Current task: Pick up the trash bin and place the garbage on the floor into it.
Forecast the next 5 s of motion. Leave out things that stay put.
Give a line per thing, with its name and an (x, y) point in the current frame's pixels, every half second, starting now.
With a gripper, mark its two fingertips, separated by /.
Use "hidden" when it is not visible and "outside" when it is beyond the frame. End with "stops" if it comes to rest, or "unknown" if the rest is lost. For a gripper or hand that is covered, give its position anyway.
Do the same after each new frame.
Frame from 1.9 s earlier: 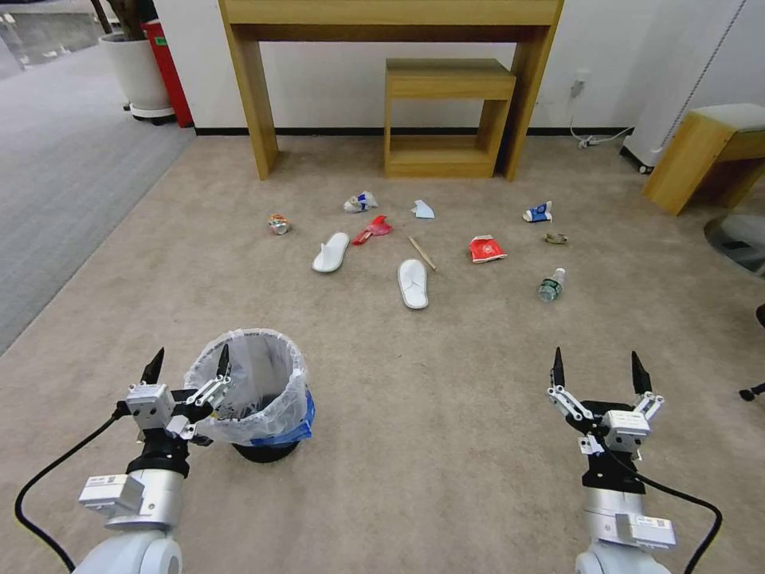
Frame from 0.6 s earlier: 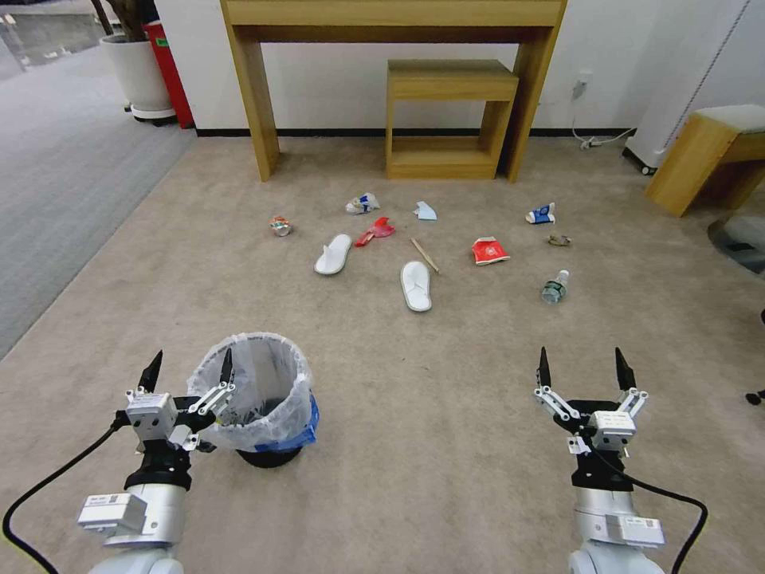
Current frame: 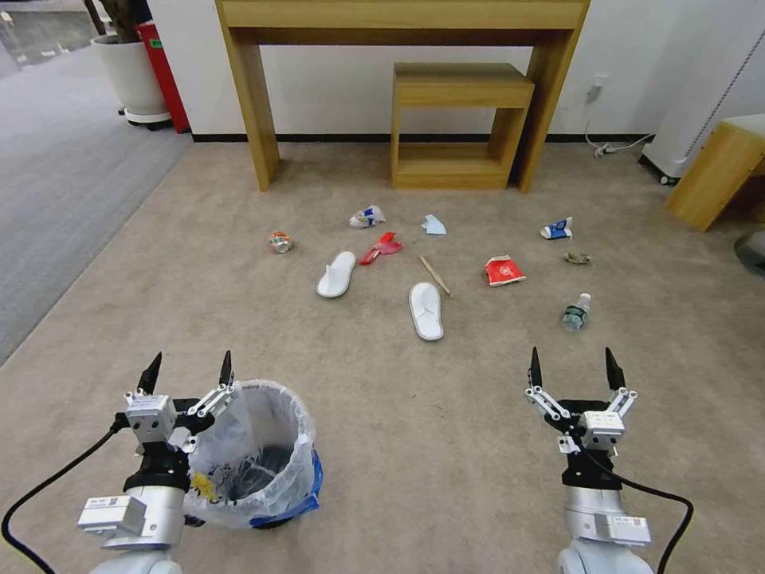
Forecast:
trash bin with plastic liner: (249, 453) (246, 450) (246, 450) (246, 450) (246, 450) (246, 450) (239, 446) (236, 445) (244, 425) (232, 421) (228, 417)
robot's left gripper: (163, 360)/(232, 357) (164, 376)/(226, 371) (152, 425)/(210, 420) (152, 444)/(208, 436) (158, 441)/(213, 431) (165, 444)/(206, 436) (176, 448)/(189, 445) (179, 448)/(180, 448) (189, 426)/(189, 426) (170, 428)/(170, 428) (166, 426)/(167, 426)
robot's right gripper: (606, 352)/(533, 352) (600, 350)/(528, 353) (597, 351)/(525, 355) (573, 353)/(505, 359) (567, 356)/(500, 363) (562, 357)/(496, 364) (559, 357)/(493, 365) (560, 356)/(495, 363) (584, 350)/(517, 352) (599, 352)/(531, 351) (601, 353)/(532, 352)

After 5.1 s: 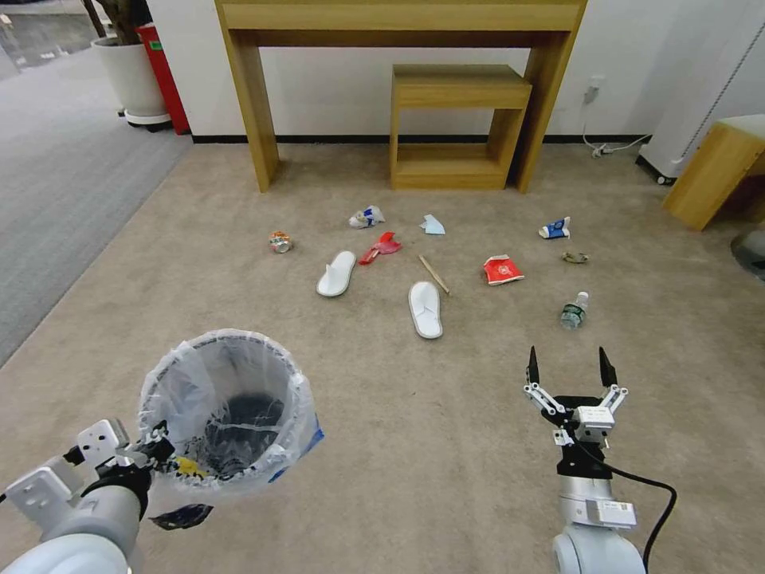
white slipper: (424, 310) (462, 332) (509, 387) (535, 447) (540, 458) stops
white slipper: (336, 274) (365, 292) (393, 334) (402, 381) (405, 390) stops
long red wrapper: (380, 246) (409, 262) (439, 297) (453, 335) (455, 342) stops
robot's right gripper: (601, 352)/(532, 351) (598, 352)/(530, 351) (597, 352)/(530, 351) (598, 352)/(531, 350) (598, 352)/(531, 350) (561, 374)/(505, 381) (531, 416)/(486, 424) (543, 428)/(500, 433) (539, 430)/(508, 433) (546, 438)/(526, 439) (538, 438)/(537, 438)

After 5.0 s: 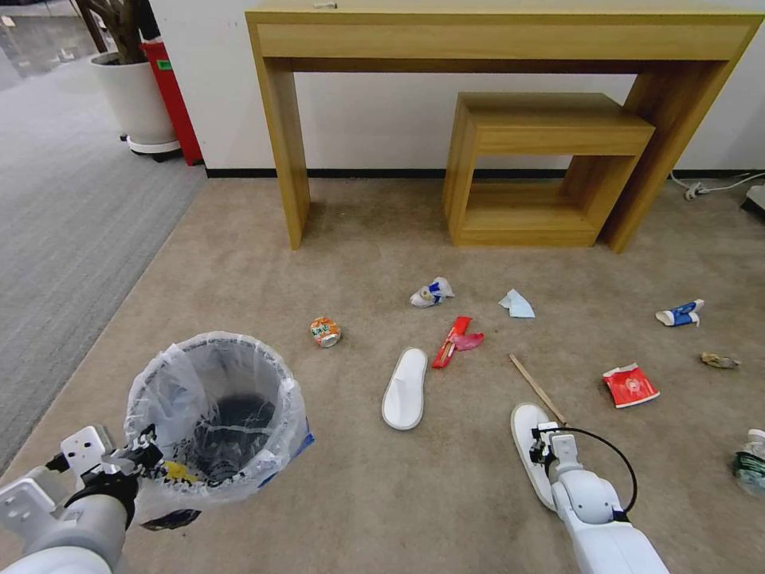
trash bin with plastic liner: (216, 421) (245, 429) (286, 439) (311, 446) (321, 450) (331, 454) (294, 432) (231, 409) (215, 407) (198, 408) (193, 410)
white slipper: (541, 458) (484, 351) (410, 305) (362, 333) (339, 383) (316, 434) (301, 426) (240, 401) (225, 399) (208, 398) (203, 401)
white slipper: (405, 390) (405, 390) (405, 390) (405, 390) (405, 390) (405, 390) (405, 390) (405, 390) (405, 390) (406, 399) (407, 422)
long red wrapper: (455, 342) (455, 342) (455, 342) (455, 342) (455, 342) (455, 342) (455, 342) (455, 342) (455, 342) (457, 349) (460, 367)
robot's left gripper: (153, 430)/(154, 430) (169, 432)/(169, 431) (225, 446)/(226, 446) (267, 451)/(268, 451) (285, 454)/(285, 454) (281, 452)/(282, 452) (230, 430)/(231, 430) (169, 415)/(169, 414) (154, 411)/(155, 411) (129, 415)/(130, 415) (114, 418)/(115, 418)
robot's right gripper: (538, 438)/(537, 438) (532, 407)/(532, 407) (421, 289)/(421, 289) (342, 348)/(342, 348) (299, 365)/(299, 365) (314, 366)/(301, 382) (410, 294)/(367, 323) (569, 283)/(507, 292) (594, 332)/(535, 330) (583, 333)/(525, 331) (574, 331)/(517, 330)

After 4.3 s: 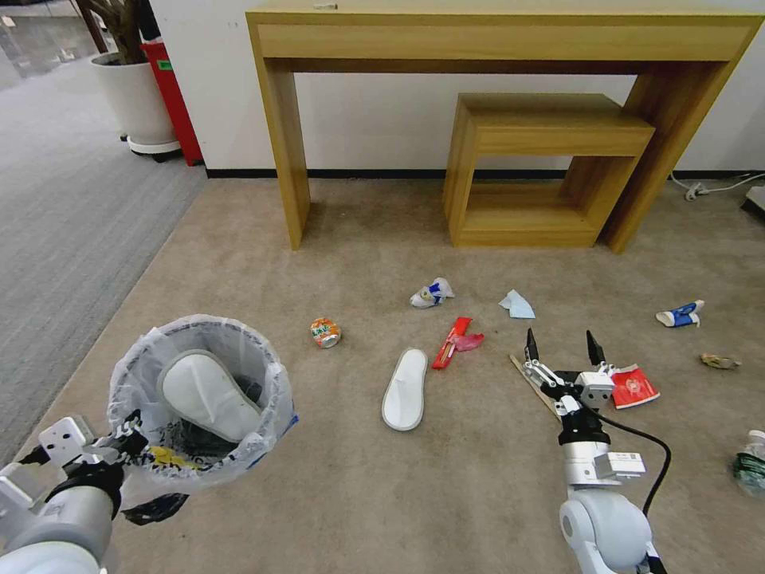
trash bin with plastic liner: (200, 407) (195, 409) (191, 412) (186, 415) (191, 418) (198, 419) (201, 419) (203, 419) (222, 425) (255, 431) (288, 434)
white slipper: (210, 397) (205, 400) (200, 403) (195, 407) (200, 409) (207, 410) (209, 411) (210, 411) (228, 417) (259, 423) (293, 425)
white slipper: (405, 390) (406, 413) (408, 435) (409, 458) (409, 458) (409, 458) (409, 458) (412, 458) (400, 381) (370, 336) (334, 349)
long red wrapper: (455, 342) (459, 360) (463, 377) (466, 395) stops
robot's left gripper: (138, 415)/(139, 414) (119, 417)/(119, 417) (115, 421)/(116, 420) (123, 425)/(123, 424) (133, 427)/(134, 426) (137, 428)/(137, 428) (141, 428)/(141, 428) (140, 428)/(141, 428) (156, 431)/(157, 431) (200, 437)/(200, 436) (238, 435)/(239, 435)
robot's right gripper: (588, 335)/(530, 333) (577, 332)/(520, 331) (570, 331)/(514, 330) (523, 360)/(476, 357) (468, 413)/(428, 412) (430, 449)/(391, 454) (424, 453)/(395, 457) (416, 451)/(407, 453) (414, 408)/(414, 408) (401, 307)/(401, 308) (337, 363)/(337, 363)

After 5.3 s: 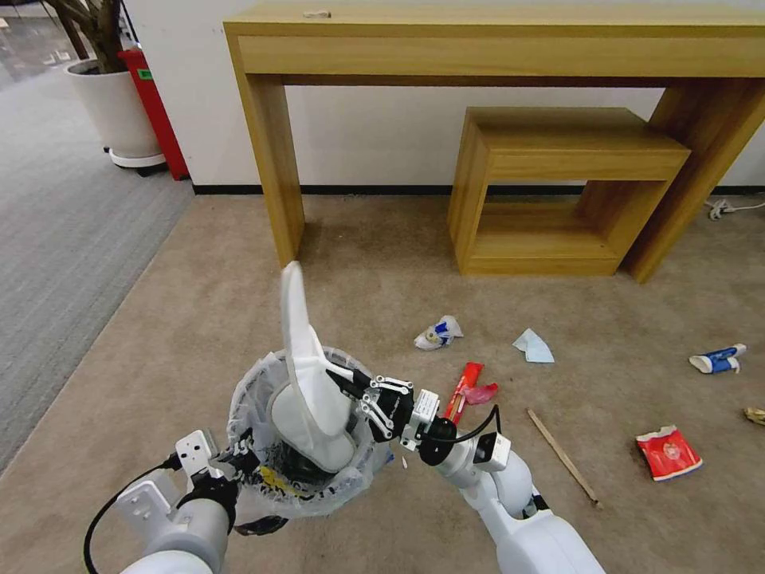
trash bin with plastic liner: (308, 435) (269, 425) (228, 414) (191, 407) (188, 407) (193, 411) (193, 414) (196, 415) (196, 415) (203, 416) (211, 417)
white slipper: (313, 427) (273, 417) (233, 407) (197, 398) (194, 399) (198, 403) (198, 405) (200, 405) (201, 405) (207, 407) (215, 408)
white slipper: (313, 356) (274, 402) (234, 436) (200, 427) (198, 428) (202, 431) (202, 434) (204, 434) (204, 434) (211, 435) (219, 437)
robot's left gripper: (251, 433)/(251, 433) (233, 429)/(233, 429) (160, 421)/(161, 421) (127, 416)/(127, 415) (123, 418)/(124, 418) (134, 423)/(134, 422) stops
robot's right gripper: (335, 368)/(330, 376) (362, 343)/(338, 379) (532, 317)/(480, 314) (575, 329)/(522, 320) (546, 342)/(497, 334) (484, 379)/(443, 373) (478, 389)/(440, 380) (472, 387)/(437, 380) (485, 390)/(449, 384) (481, 392)/(462, 389) (481, 395)/(480, 395)

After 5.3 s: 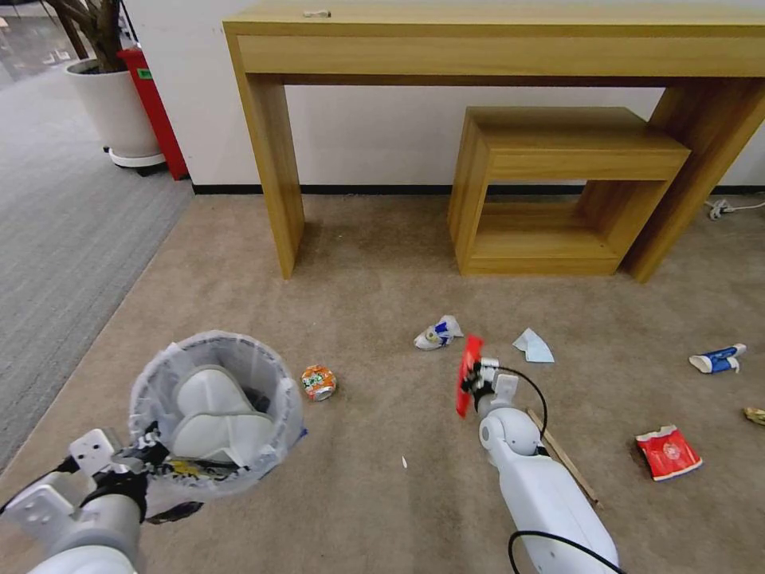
trash bin with plastic liner: (216, 417) (284, 435) (314, 442) (313, 440) (298, 431) (243, 413) (223, 413) (206, 417) stops
white slipper: (220, 409) (286, 423) (314, 428) (313, 424) (298, 419) (246, 404) (226, 403) (210, 408) stops
white slipper: (224, 438) (289, 456) (318, 462) (316, 458) (299, 450) (245, 433) (224, 434) (209, 439) stops
long red wrapper: (471, 376) (407, 299) (355, 312) (327, 359) (315, 414) (265, 408) (245, 405) (229, 408) stops
robot's left gripper: (157, 426)/(158, 426) (225, 442)/(226, 442) (263, 445)/(264, 445) (258, 439)/(259, 439) (245, 434)/(246, 434) (185, 416)/(185, 416) (159, 422)/(160, 422) (145, 429)/(145, 428) stops
robot's right gripper: (470, 367)/(470, 367) (418, 260)/(418, 260) (343, 331)/(343, 331) (335, 365)/(334, 366) (348, 353)/(330, 382) (488, 292)/(438, 306) (555, 311)/(500, 316) (554, 316)/(498, 321) (551, 317)/(496, 321) (549, 315)/(495, 319) (539, 317)/(486, 322)

